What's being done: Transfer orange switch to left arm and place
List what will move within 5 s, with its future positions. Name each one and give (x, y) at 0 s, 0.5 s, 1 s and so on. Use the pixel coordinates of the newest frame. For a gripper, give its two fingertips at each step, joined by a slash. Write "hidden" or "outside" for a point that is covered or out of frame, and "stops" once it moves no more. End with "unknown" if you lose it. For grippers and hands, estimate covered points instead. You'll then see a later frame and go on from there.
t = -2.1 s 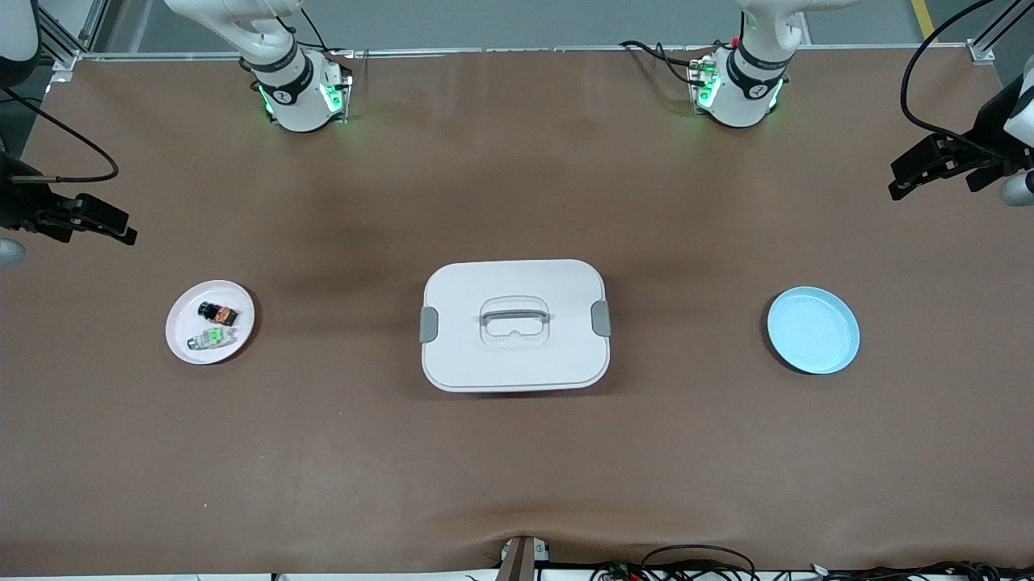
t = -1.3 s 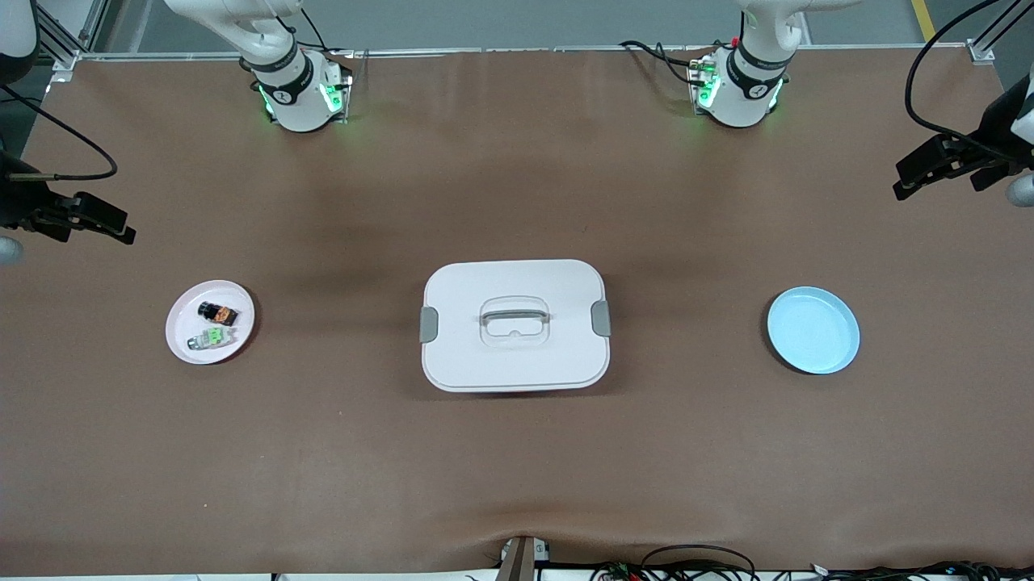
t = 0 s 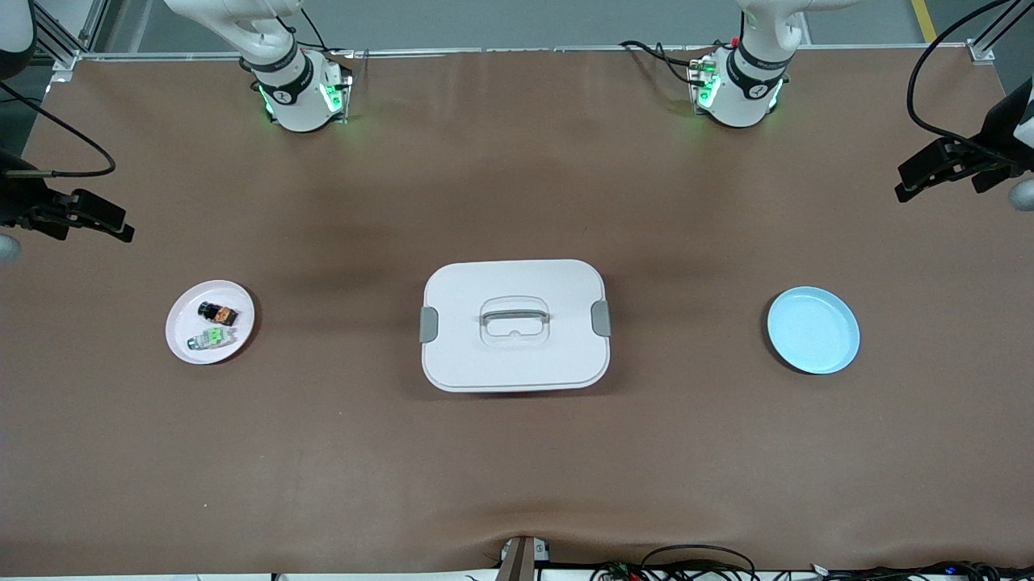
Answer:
robot's right gripper: (69, 234)/(129, 236) (69, 234)/(129, 236) (68, 234)/(128, 236) (63, 241)/(124, 244) (81, 284)/(136, 290) (105, 316)/(154, 324) (125, 316)/(169, 326) (157, 313)/(198, 322) (178, 312)/(217, 321) (192, 307)/(230, 317) (202, 304)/(239, 312)

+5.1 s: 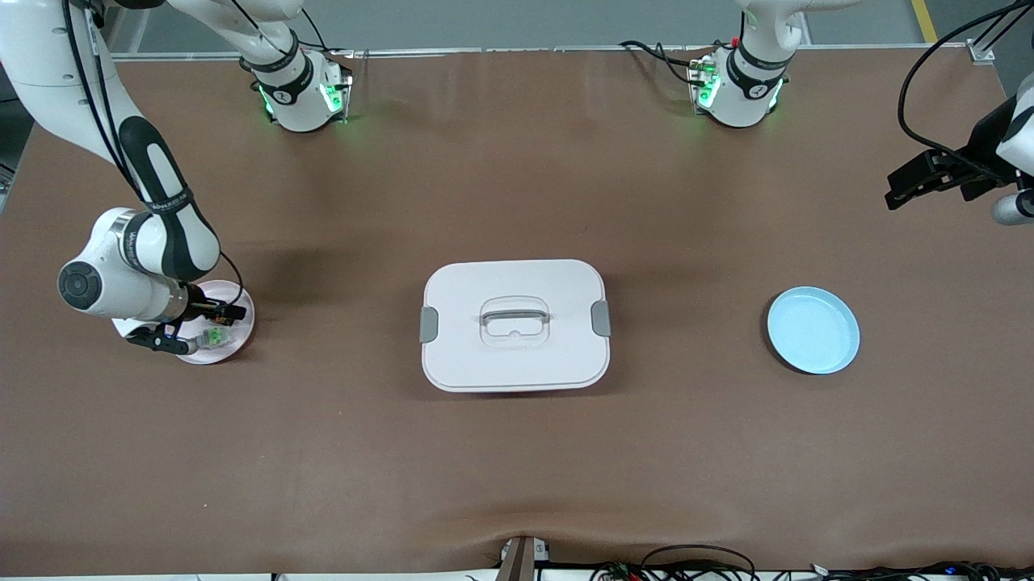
orange and black switch: (218, 313) (218, 313) (218, 306) (205, 291) (221, 257) (290, 223) (374, 201) (472, 182) (536, 184) (578, 196) (582, 195)
robot's left gripper: (891, 203)/(960, 196) (891, 203)/(960, 196) (893, 203)/(962, 195) (893, 203)/(962, 195) (891, 203)/(961, 195) (881, 202)/(949, 196) (836, 195)/(901, 196) (773, 195)/(826, 205) (706, 207)/(750, 220) (640, 200)/(679, 214) (626, 180)/(658, 201)
robot's right gripper: (203, 303)/(240, 312) (209, 305)/(237, 312) (210, 297)/(238, 304) (185, 285)/(216, 291) (196, 238)/(229, 253) (266, 196)/(299, 221) (360, 167)/(386, 199) (479, 146)/(496, 182) (573, 155)/(577, 194) (601, 168)/(601, 208) (602, 168)/(602, 207)

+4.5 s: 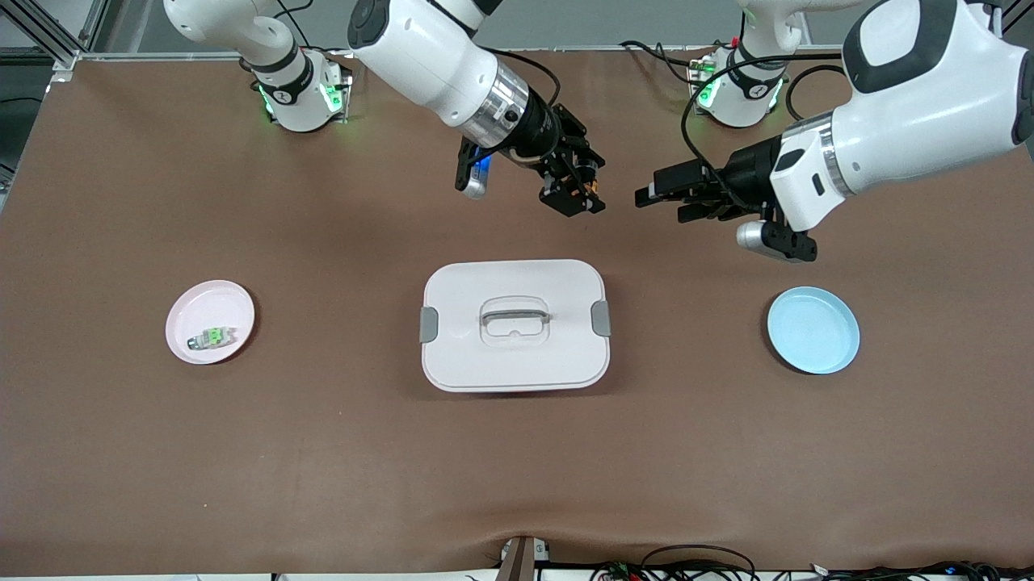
orange and black switch: (582, 197) (582, 195) (583, 193) (583, 192) (583, 192) (583, 192) (591, 196) (611, 207) (637, 223) (678, 244) (736, 263)
robot's left gripper: (638, 199)/(677, 214) (624, 179)/(656, 201) (588, 179)/(617, 201) (581, 180)/(609, 200) (577, 185)/(597, 200) (578, 188)/(590, 197) (582, 191)/(594, 201) (602, 208)/(614, 216) (629, 226)/(642, 233) (668, 248)/(681, 254) (733, 276)/(746, 279)
robot's right gripper: (601, 168)/(601, 208) (602, 167)/(602, 207) (603, 167)/(603, 206) (604, 165)/(605, 205) (604, 165)/(605, 205) (604, 166)/(605, 206) (604, 164)/(604, 208) (599, 162)/(599, 214) (579, 160)/(584, 213) (512, 157)/(544, 195) (423, 173)/(471, 198)

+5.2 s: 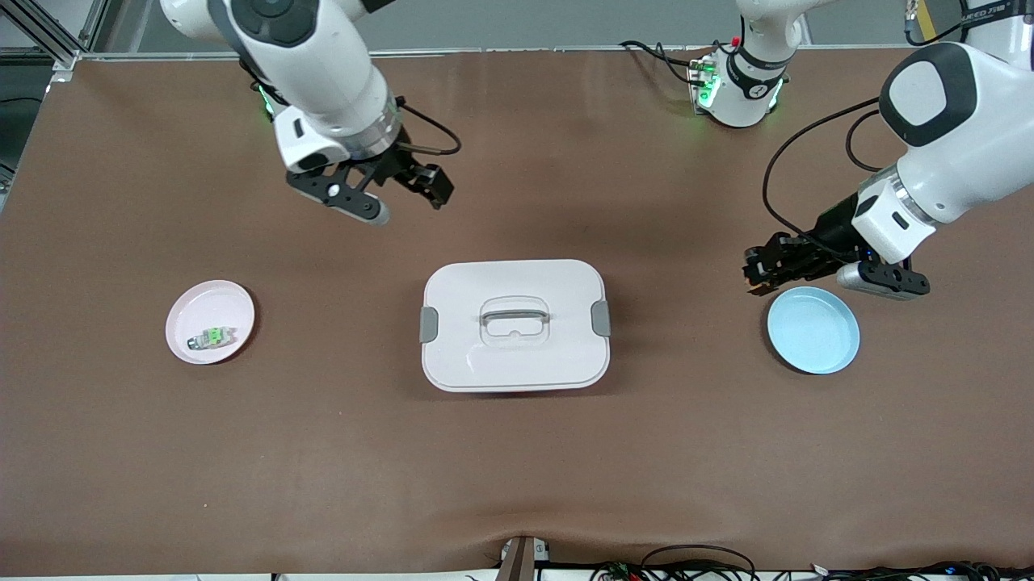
orange and black switch: (759, 271) (812, 279) (843, 290) (856, 302) (858, 311) (859, 319) (860, 324) (855, 328) (844, 332) (826, 332) (819, 332)
robot's left gripper: (751, 280)/(766, 284) (806, 281)/(822, 286) (835, 288)/(851, 296) (852, 297)/(867, 308) (851, 303)/(863, 316) (850, 315)/(860, 330) (854, 318)/(862, 334) (850, 321)/(855, 337) (838, 324)/(842, 340) (821, 328)/(824, 343) (810, 323)/(815, 344)
robot's right gripper: (387, 181)/(439, 202) (294, 209)/(352, 222) (224, 214)/(284, 226) (143, 233)/(205, 239) (94, 238)/(156, 241) (73, 235)/(137, 240) (67, 235)/(131, 240) (46, 233)/(110, 240) (52, 234)/(115, 240) (35, 235)/(101, 237) (35, 235)/(101, 238)

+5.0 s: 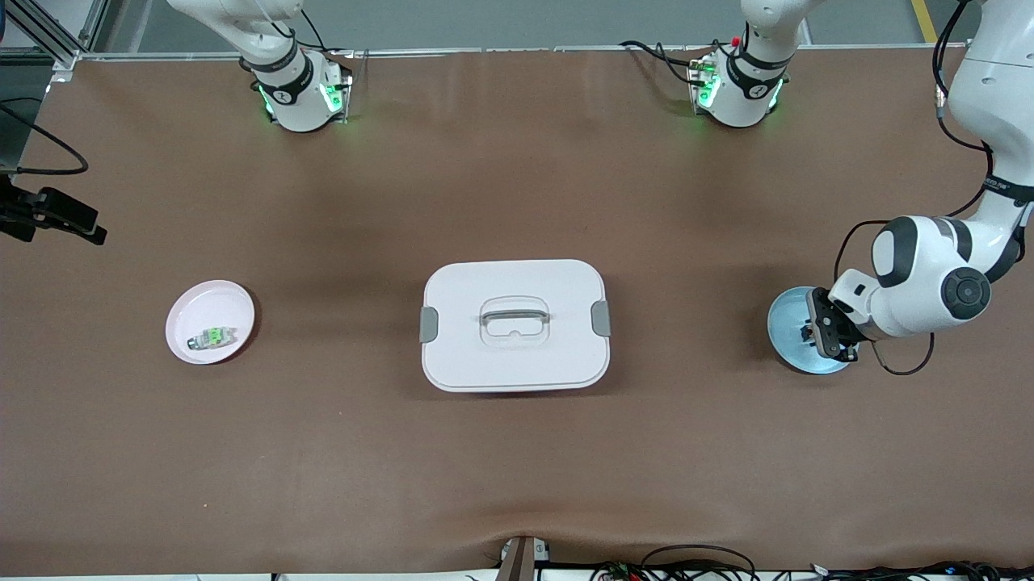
robot's left gripper: (811, 323)/(815, 344) (818, 323)/(838, 366) (828, 320)/(867, 357) (873, 322)/(928, 352) (880, 314)/(943, 332) (863, 299)/(925, 307) (815, 281)/(877, 276) (868, 248)/(935, 235) (886, 215)/(959, 205) (884, 190)/(957, 187) (881, 190)/(953, 187)

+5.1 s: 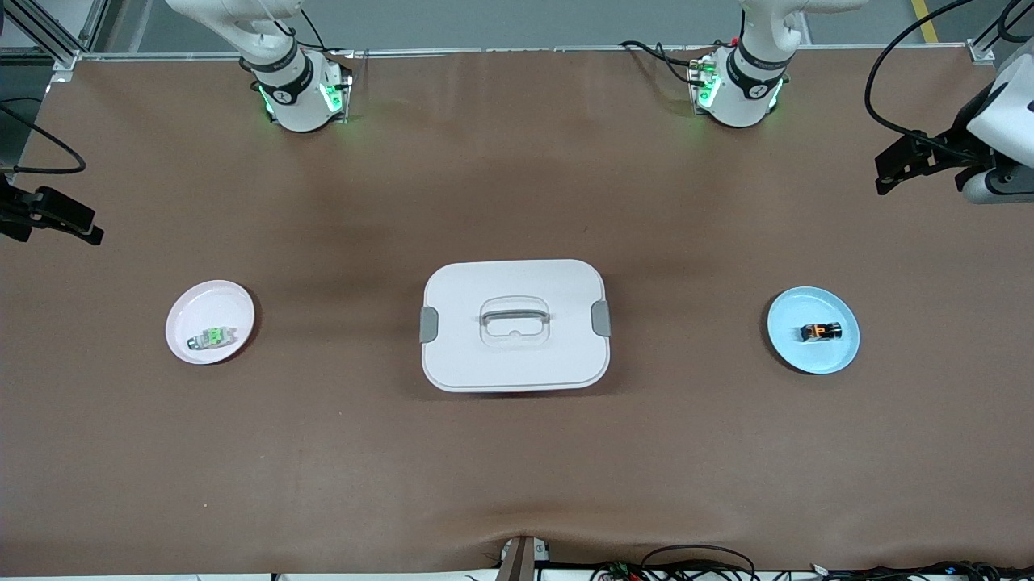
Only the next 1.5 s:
robot's left gripper: (881, 189)/(954, 186) (873, 173)/(944, 171) stops

